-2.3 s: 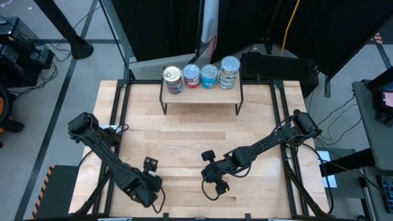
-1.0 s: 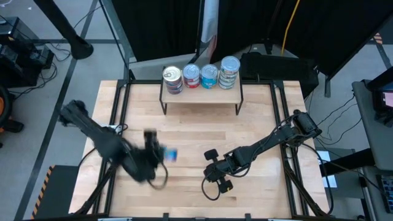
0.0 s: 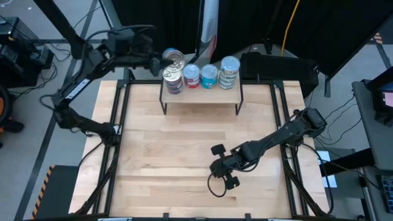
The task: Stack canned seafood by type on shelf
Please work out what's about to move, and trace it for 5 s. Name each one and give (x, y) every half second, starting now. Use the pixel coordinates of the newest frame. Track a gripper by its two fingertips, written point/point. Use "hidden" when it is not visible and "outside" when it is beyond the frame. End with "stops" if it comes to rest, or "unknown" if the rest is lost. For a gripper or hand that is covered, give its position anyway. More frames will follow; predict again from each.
blue-label seafood can with pull tab: (174, 60) (172, 65) (173, 70) stops
robot's left gripper: (169, 58)/(173, 62) (167, 66)/(170, 68) (168, 67)/(172, 69) (169, 70)/(172, 72) (162, 65)/(169, 68) (148, 58)/(153, 66) (155, 100)/(154, 106) (165, 121)/(165, 121) (164, 126)/(164, 126) (159, 126)/(159, 126) (155, 122)/(155, 122)
robot's right gripper: (215, 171)/(215, 171) (222, 169)/(222, 169) (222, 169)/(222, 169) (223, 169)/(223, 169) (223, 169)/(223, 169) (222, 161)/(222, 161) (237, 146)/(237, 146) (241, 136)/(241, 136) (239, 135)/(239, 135) (239, 136)/(239, 136) (242, 139)/(242, 139)

